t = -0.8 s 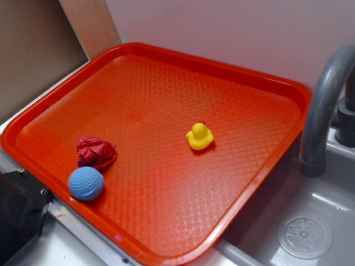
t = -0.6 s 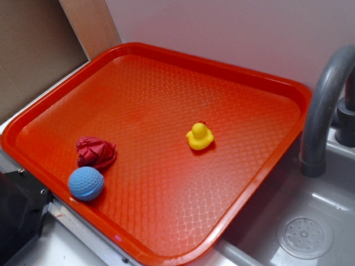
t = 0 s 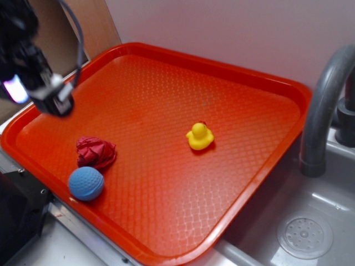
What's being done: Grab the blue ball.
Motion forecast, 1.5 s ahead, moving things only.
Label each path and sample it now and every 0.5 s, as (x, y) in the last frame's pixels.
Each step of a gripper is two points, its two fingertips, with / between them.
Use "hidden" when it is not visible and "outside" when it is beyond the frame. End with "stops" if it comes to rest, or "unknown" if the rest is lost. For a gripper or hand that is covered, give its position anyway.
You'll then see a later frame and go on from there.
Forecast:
blue ball: (86, 183) (85, 180) (79, 166) (74, 154)
black robot gripper: (65, 111)/(47, 106) (91, 182)/(73, 169) (86, 178)/(69, 156) (81, 175)/(65, 145)

